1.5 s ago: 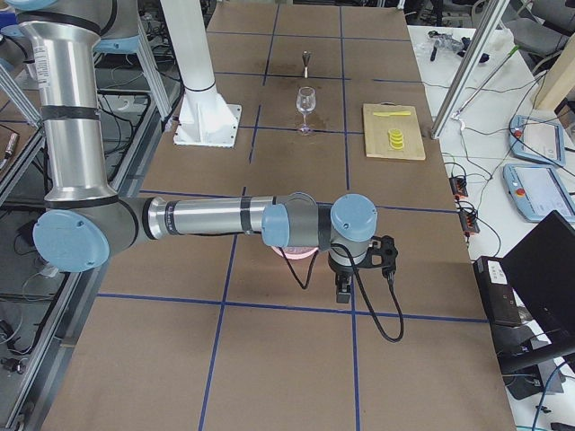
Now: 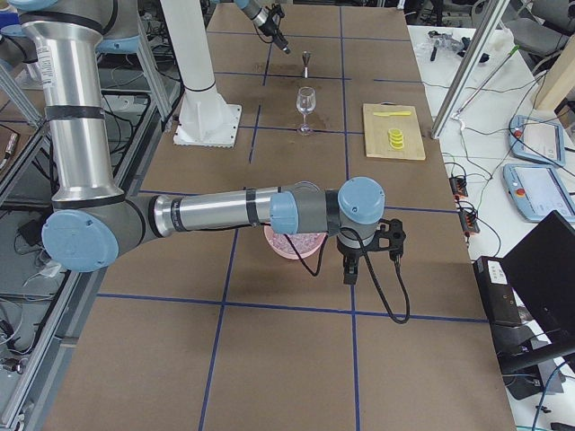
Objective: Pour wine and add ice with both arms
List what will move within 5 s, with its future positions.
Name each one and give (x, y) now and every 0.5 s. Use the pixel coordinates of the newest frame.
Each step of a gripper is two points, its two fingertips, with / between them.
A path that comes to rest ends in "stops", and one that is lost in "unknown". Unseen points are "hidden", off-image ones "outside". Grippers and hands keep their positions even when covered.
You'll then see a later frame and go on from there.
steel jigger: (306, 65) (306, 65) (306, 65) (306, 65) (306, 65) (306, 63) (306, 60) (306, 58) (309, 55) (312, 53) (316, 51)
robot's left gripper: (284, 46)/(286, 54) (292, 53)/(293, 62) (296, 59)/(297, 69) (300, 62)/(301, 71) (305, 60)/(307, 68) (306, 64)/(308, 72) (306, 65)/(308, 71) (308, 64)/(309, 67) (310, 55)/(310, 57) (317, 51)/(318, 53) (321, 52)/(321, 55)
robot's right gripper: (349, 244)/(348, 276) (353, 225)/(351, 256) (351, 204)/(348, 233) (350, 197)/(347, 226) (349, 197)/(346, 226) (348, 198)/(345, 227) (345, 196)/(342, 225) stops

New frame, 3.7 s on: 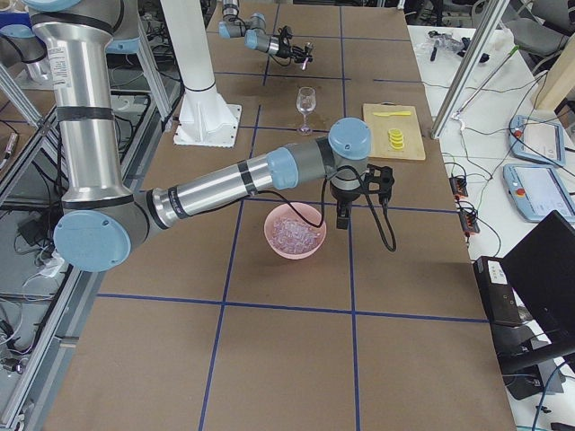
steel jigger: (306, 57) (310, 54) (314, 52) (318, 49) (318, 52) (316, 57) (313, 63) (310, 68) stops
robot's left gripper: (308, 60)/(309, 62) (313, 53)/(314, 54) (319, 51)/(320, 53) (322, 53)/(322, 56) (323, 55)/(322, 58) (322, 65)/(321, 68) (319, 68)/(318, 72) (314, 73)/(313, 77) stops
robot's right gripper: (345, 195)/(342, 224) (345, 194)/(342, 223) (345, 192)/(342, 221) (344, 192)/(342, 221) (342, 190)/(340, 218) (334, 183)/(332, 209) (320, 192)/(316, 218) (316, 195)/(312, 220) (313, 197)/(310, 221) stops

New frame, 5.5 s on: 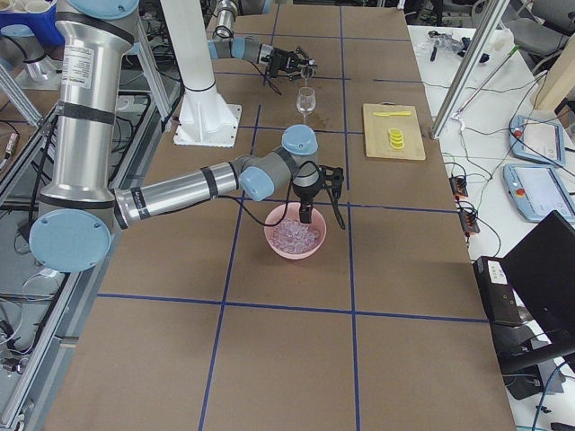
steel jigger: (306, 70) (306, 69) (305, 68) (305, 67) (305, 65) (305, 61) (305, 58) (305, 51) (304, 44) (304, 36) (304, 33)
robot's left gripper: (315, 69)/(314, 73) (313, 66)/(312, 70) (312, 65)/(311, 70) (312, 64)/(311, 69) (312, 64)/(311, 69) (312, 57)/(311, 63) (312, 56)/(312, 61) (310, 46)/(310, 50) (309, 37)/(308, 41) stops
robot's right gripper: (311, 197)/(308, 221) (311, 197)/(307, 221) (311, 197)/(307, 221) (311, 196)/(307, 220) (312, 195)/(308, 219) (312, 193)/(308, 218) (312, 192)/(308, 216) (311, 195)/(307, 219) (306, 209)/(304, 233) (298, 215)/(295, 238) (295, 221)/(293, 238)

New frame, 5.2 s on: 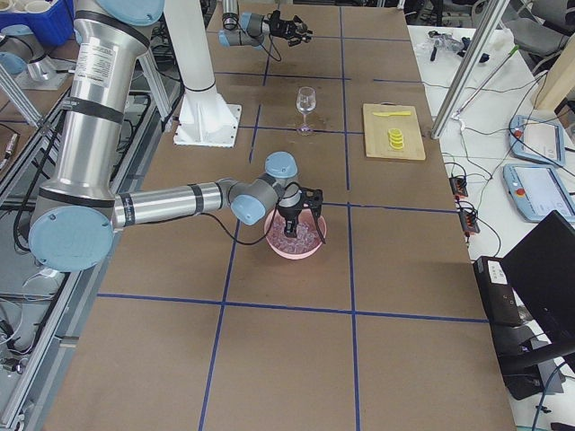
steel jigger: (304, 33) (303, 36) (302, 39) (301, 44) (300, 47) (301, 47) (302, 46) (303, 46) (303, 47) stops
clear ice cube: (291, 236) (291, 232) (290, 228) stops
robot's left gripper: (309, 35)/(308, 39) (309, 35)/(308, 40) (307, 41)/(305, 44) (304, 50)/(303, 52) (304, 55)/(303, 57) (305, 57)/(304, 60) (306, 52)/(305, 55) (306, 50)/(306, 53) (306, 51)/(305, 53) stops
robot's right gripper: (295, 226)/(294, 235) (294, 227)/(294, 233) (295, 222)/(294, 228) (295, 218)/(295, 224) stops

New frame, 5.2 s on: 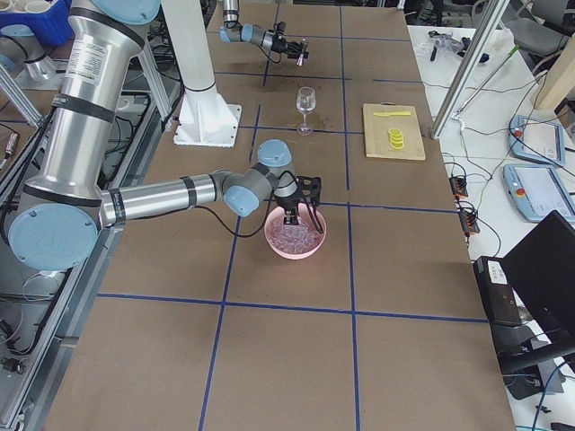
clear ice cube: (291, 224) (291, 224) (291, 224) (291, 224) (291, 224) (291, 223) (292, 219) (293, 215) (295, 202) (300, 183) (306, 161)
robot's right gripper: (296, 218)/(295, 224) (296, 217)/(295, 223) (296, 217)/(295, 224) (296, 217)/(295, 224) (296, 217)/(295, 224) (296, 218)/(295, 224) (296, 218)/(295, 224) (297, 212)/(296, 219) (298, 196)/(298, 202) (305, 174)/(305, 180) (312, 152)/(312, 159)

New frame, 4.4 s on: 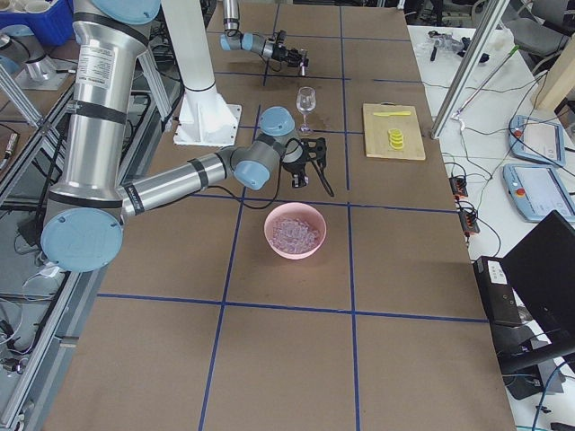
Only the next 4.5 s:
clear ice cube: (299, 187) (305, 165) (311, 143) (314, 122) (316, 100) (313, 91) (307, 90) (301, 90) hidden hidden
robot's left gripper: (305, 63)/(305, 67) (305, 63)/(304, 68) (303, 62)/(300, 71) (301, 59)/(297, 68) (294, 58)/(288, 67) (284, 50)/(278, 58) (279, 42)/(273, 49) (278, 37)/(272, 45) (279, 36)/(273, 43) (286, 25)/(280, 32)
robot's right gripper: (303, 179)/(303, 185) (311, 157)/(311, 163) (315, 132)/(315, 138) (319, 103)/(319, 109) (321, 85)/(321, 91) (314, 80)/(314, 86) (302, 84)/(303, 90) (303, 78)/(303, 87) (305, 70)/(304, 88) (316, 75)/(314, 96)

